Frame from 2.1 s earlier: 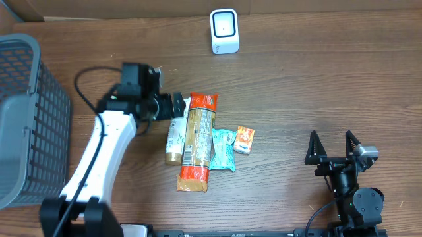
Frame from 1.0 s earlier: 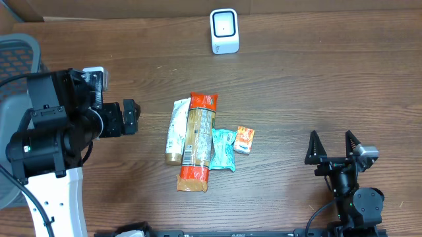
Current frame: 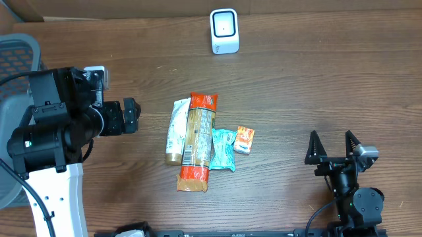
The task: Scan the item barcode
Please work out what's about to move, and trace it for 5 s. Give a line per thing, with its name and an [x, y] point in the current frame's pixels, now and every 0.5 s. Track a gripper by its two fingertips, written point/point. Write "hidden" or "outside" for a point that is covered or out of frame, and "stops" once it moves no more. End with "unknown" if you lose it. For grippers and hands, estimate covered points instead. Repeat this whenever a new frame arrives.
small orange packet: [244, 140] [244, 140] [244, 140] [244, 140] [244, 140] [244, 140] [244, 140] [244, 140] [244, 140] [244, 138] [245, 126]
robot's right gripper: [314, 133]/[346, 132] [314, 133]/[346, 132] [307, 135]/[339, 131] [289, 138]/[318, 125] [268, 119]/[292, 117] [252, 127]/[273, 129] [246, 129]/[262, 129] [249, 133]/[261, 134] [247, 136]/[260, 138] [249, 142]/[250, 142] [251, 141]/[252, 141]

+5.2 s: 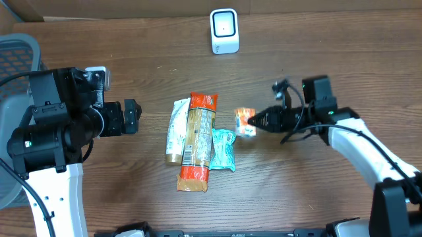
small orange packet: [245, 122] [235, 90] [226, 75] [223, 50] [221, 26] [221, 18] hidden hidden [307, 61] [319, 90] [329, 115]
robot's right gripper: [250, 122]/[250, 122] [240, 90]/[240, 90] [233, 75]/[233, 75] [236, 14]/[236, 14] [225, 16]/[225, 16] [224, 21]/[224, 21] [226, 21]/[226, 21] [231, 26]/[231, 26] [285, 41]/[285, 41] [338, 92]/[338, 92] [326, 105]/[345, 124]

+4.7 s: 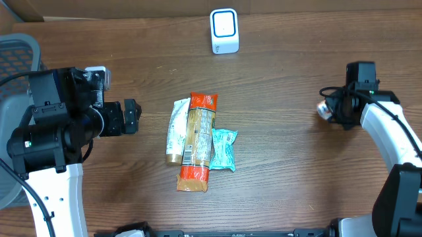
small orange packet: [326, 110] [331, 118] [332, 121] stops
robot's right gripper: [335, 108]/[337, 111] [316, 107]/[337, 124] [238, 124]/[260, 125] [205, 161]/[223, 152] [209, 172]/[228, 162] [215, 177]/[231, 166] [229, 171]/[246, 160] [251, 122]/[269, 119] [232, 124]/[248, 120] [197, 152]/[215, 147] [192, 159]/[212, 156]

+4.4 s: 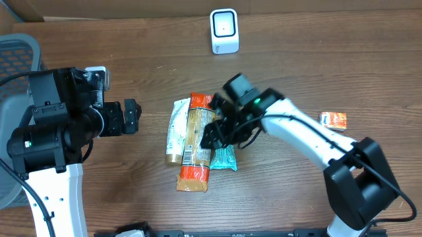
teal packet: [224, 149] [227, 149] [230, 148] [236, 138] [237, 138] [237, 138] [237, 138] [237, 138] [241, 131] [237, 130] [235, 130]
robot's right gripper: [201, 149]/[219, 144] [192, 159]/[212, 156] [192, 161]/[213, 160] [212, 152]/[234, 156] [242, 133]/[262, 135] [243, 113]/[262, 101] [233, 119]/[247, 101] [235, 126]/[248, 111] [250, 122]/[268, 118] [247, 124]/[272, 124] [243, 113]/[263, 113]

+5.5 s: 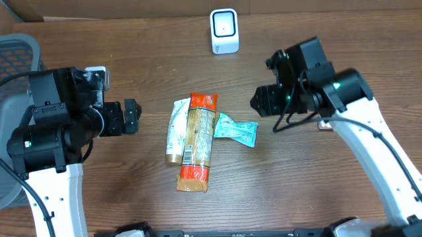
teal packet: [235, 130] [235, 130] [235, 130] [235, 130] [235, 130] [235, 130] [233, 132] [249, 126] [262, 111] [266, 93] [266, 42]
robot's right gripper: [252, 105]/[271, 102] [244, 130]/[266, 126] [240, 126]/[261, 123] [241, 134]/[258, 133] [245, 133]/[261, 133] [241, 131]/[252, 131] [244, 132]/[245, 132] [260, 123]/[260, 123] [274, 106]/[274, 106] [277, 88]/[277, 88] [277, 39]/[277, 39]

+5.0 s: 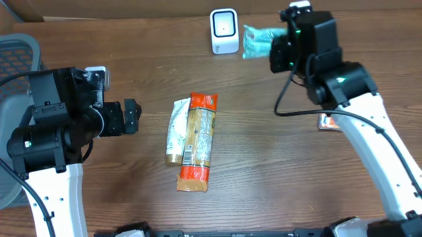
teal packet: [266, 42] hidden [256, 4] [245, 12] [235, 19] [234, 20] [234, 21] [253, 27] [291, 51] [321, 89] [320, 110]
robot's right gripper: [277, 39]/[277, 39] [271, 0]/[271, 0] outside [244, 15]/[244, 15] [235, 19]/[235, 19] [234, 19]/[234, 19] [234, 19]/[234, 19] [248, 19]/[248, 19] [323, 56]/[323, 56] [334, 92]/[334, 92] [335, 111]/[339, 115]

